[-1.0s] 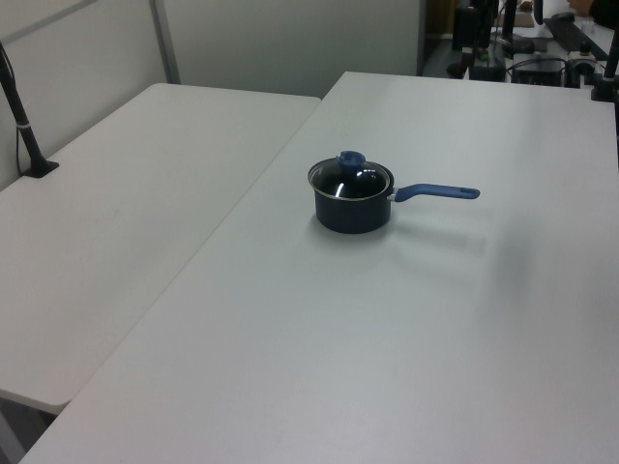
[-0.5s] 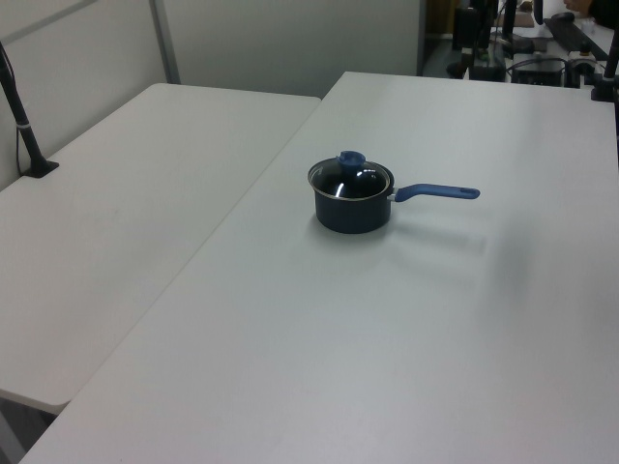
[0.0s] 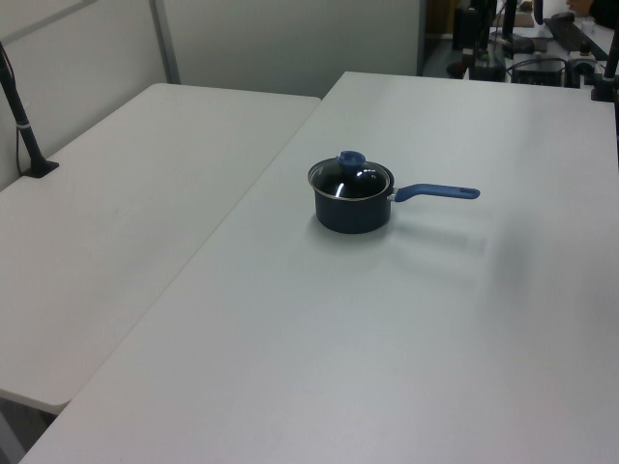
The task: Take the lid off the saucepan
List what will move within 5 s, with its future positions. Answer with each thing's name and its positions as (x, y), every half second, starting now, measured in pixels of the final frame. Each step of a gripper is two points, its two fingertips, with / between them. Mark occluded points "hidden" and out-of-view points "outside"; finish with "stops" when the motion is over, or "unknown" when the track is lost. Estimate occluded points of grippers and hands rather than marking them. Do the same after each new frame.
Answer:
glass lid with blue knob: (349, 178) (349, 178) (349, 178) (349, 178) (348, 178) (348, 165) (397, 138) (474, 137) (540, 157) (512, 196) (499, 214)
gripper: (481, 49)/(468, 67) (430, 84)/(408, 102) (380, 126)/(348, 137) (368, 150)/(337, 164) (362, 158)/(341, 169) (360, 149)/(339, 160) (397, 113)/(381, 127) (501, 103)/(500, 119) (535, 134)/(536, 149) (517, 171)/(514, 188) (509, 187)/(502, 207)

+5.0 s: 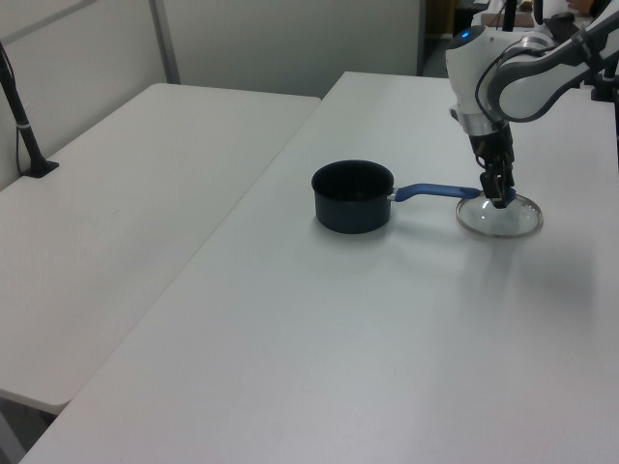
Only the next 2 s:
gripper: (509, 188)/(502, 207) (506, 152)/(492, 176) (504, 57)/(482, 75) (488, 44)/(465, 61) (479, 50)/(461, 68)

